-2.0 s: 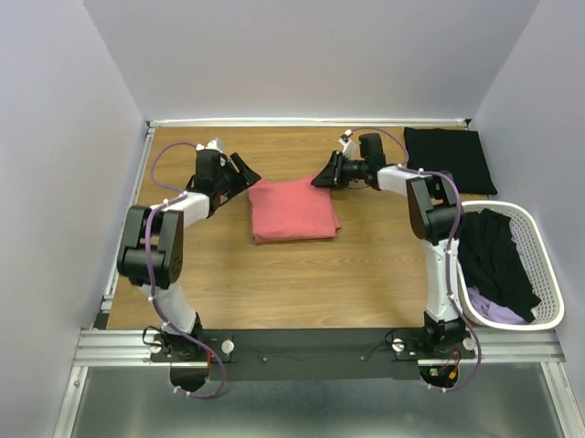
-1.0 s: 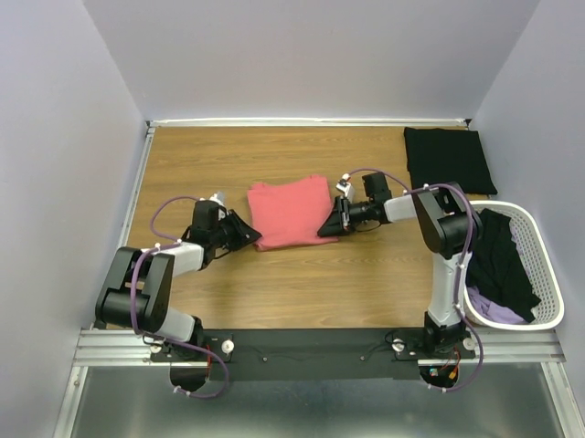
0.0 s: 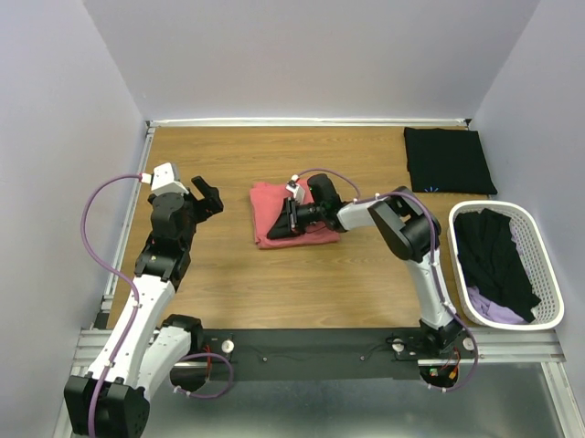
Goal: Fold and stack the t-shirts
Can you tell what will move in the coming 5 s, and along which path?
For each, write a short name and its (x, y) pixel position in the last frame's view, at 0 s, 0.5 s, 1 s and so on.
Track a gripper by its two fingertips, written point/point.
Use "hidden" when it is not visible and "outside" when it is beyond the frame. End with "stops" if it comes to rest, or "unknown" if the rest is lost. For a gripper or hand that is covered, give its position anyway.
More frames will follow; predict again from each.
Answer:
robot's left gripper: (187, 199)/(215, 189) (186, 198)/(213, 188) (186, 198)/(213, 188) (200, 198)/(226, 191) (276, 206)/(303, 212) (323, 216)/(345, 233) (329, 234)/(341, 249) (333, 240)/(335, 242) (330, 229)/(330, 229) stops
robot's right gripper: (268, 237)/(270, 238) (257, 228)/(259, 229) (248, 247)/(250, 247) (264, 219)/(272, 220) (343, 203)/(359, 207) (352, 215)/(371, 219) (365, 218)/(385, 225) (363, 219)/(382, 225) (345, 215)/(360, 226) (310, 210)/(322, 221) (299, 215)/(307, 222)

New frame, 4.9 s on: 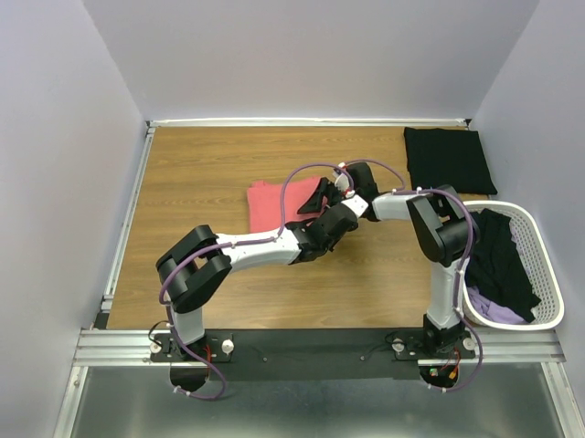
folded pink t-shirt: (290, 213) (301, 202) (319, 190) (372, 173) (390, 161) (402, 153) (412, 149) (419, 146) (424, 145) (432, 144) (438, 151)
robot's left gripper: (328, 230)/(328, 230) (323, 217)/(340, 229) (227, 173)/(253, 174) (210, 191)/(238, 189) (209, 192)/(237, 189) stops
robot's right gripper: (298, 213)/(309, 222) (308, 218)/(308, 218) (340, 196)/(340, 196) (395, 167)/(396, 167) (419, 149)/(419, 149) (422, 148)/(422, 148) (432, 147)/(432, 147) (435, 141)/(435, 141) (437, 138)/(437, 138) (444, 139)/(444, 139) (452, 144)/(452, 144)

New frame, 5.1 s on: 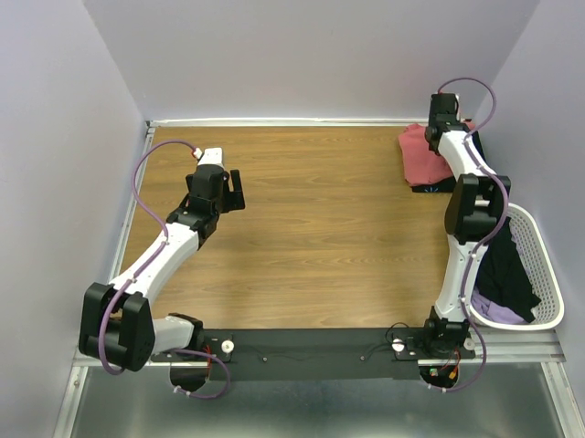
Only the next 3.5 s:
robot's left gripper: (210, 196)/(237, 194) (211, 198)/(238, 195) (212, 198)/(238, 196) (207, 191)/(234, 188) (173, 178)/(205, 168) (128, 224)/(156, 207) (136, 228)/(163, 213) (135, 224)/(162, 210)
robot's right gripper: (453, 150)/(454, 150) (457, 162)/(464, 162) (465, 152)/(486, 154) (476, 143)/(502, 151) (509, 148)/(544, 171) (495, 211)/(530, 229) (473, 213)/(507, 227) (469, 212)/(505, 224)

